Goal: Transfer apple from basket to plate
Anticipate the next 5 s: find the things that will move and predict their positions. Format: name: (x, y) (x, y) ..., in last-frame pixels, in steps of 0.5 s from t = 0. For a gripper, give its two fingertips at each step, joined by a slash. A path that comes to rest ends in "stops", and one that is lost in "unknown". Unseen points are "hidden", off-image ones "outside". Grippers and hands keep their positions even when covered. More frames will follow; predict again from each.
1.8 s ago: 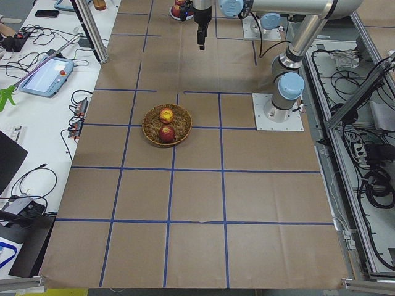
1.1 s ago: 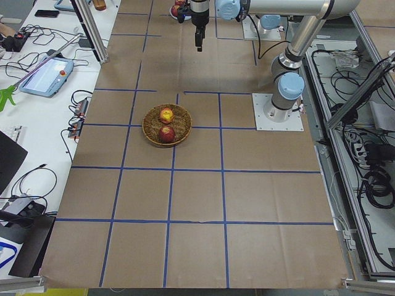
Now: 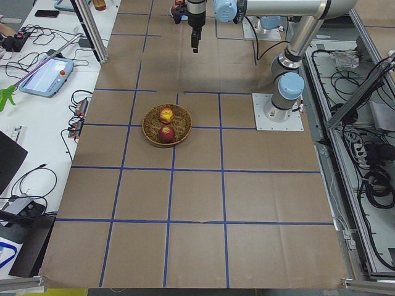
yellow-red apple: (166, 115) (166, 115) (166, 115) (166, 115) (166, 115) (166, 115) (167, 111) (171, 88) (178, 65) (178, 62) (178, 59)
robot's left gripper: (196, 52)/(199, 40) (193, 57)/(196, 45) (185, 74)/(189, 61) (172, 103)/(177, 90) (167, 113)/(174, 101) (166, 121)/(172, 109) (167, 120)/(171, 113) (166, 100)/(169, 93) (178, 71)/(180, 65) (182, 62)/(183, 57) (180, 63)/(182, 57)

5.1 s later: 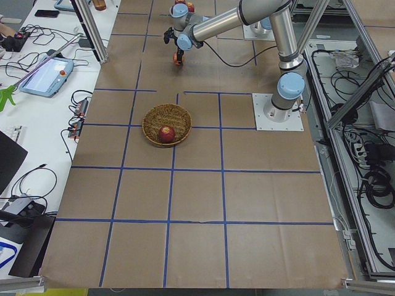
yellow-red apple: (178, 59) (178, 59) (178, 59) (178, 59) (178, 59) (178, 59) (178, 59) (178, 59) (178, 55) (175, 40) (172, 27)
robot's left gripper: (181, 63)/(182, 57) (179, 59)/(182, 49) (183, 51)/(186, 41) (198, 40)/(201, 30) (201, 46)/(203, 35) (203, 50)/(204, 39) stops
robot's right gripper: outside outside outside outside (186, 1)/outside (182, 25)/(182, 17) (178, 51)/(179, 41) (178, 62)/(178, 53) (180, 64)/(180, 55) (176, 58)/(177, 52) (174, 30)/(175, 24)

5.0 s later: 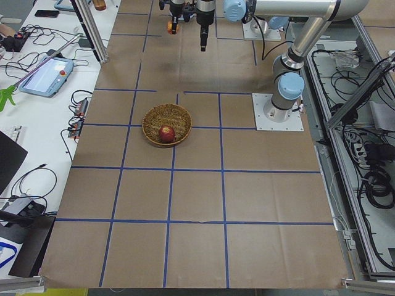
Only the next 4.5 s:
yellow-red apple: (172, 27) hidden hidden hidden hidden hidden (181, 1) stops
robot's right gripper: (174, 32)/(175, 27) (180, 9)/(180, 3) outside outside (183, 1)/outside (183, 2)/outside outside outside outside outside

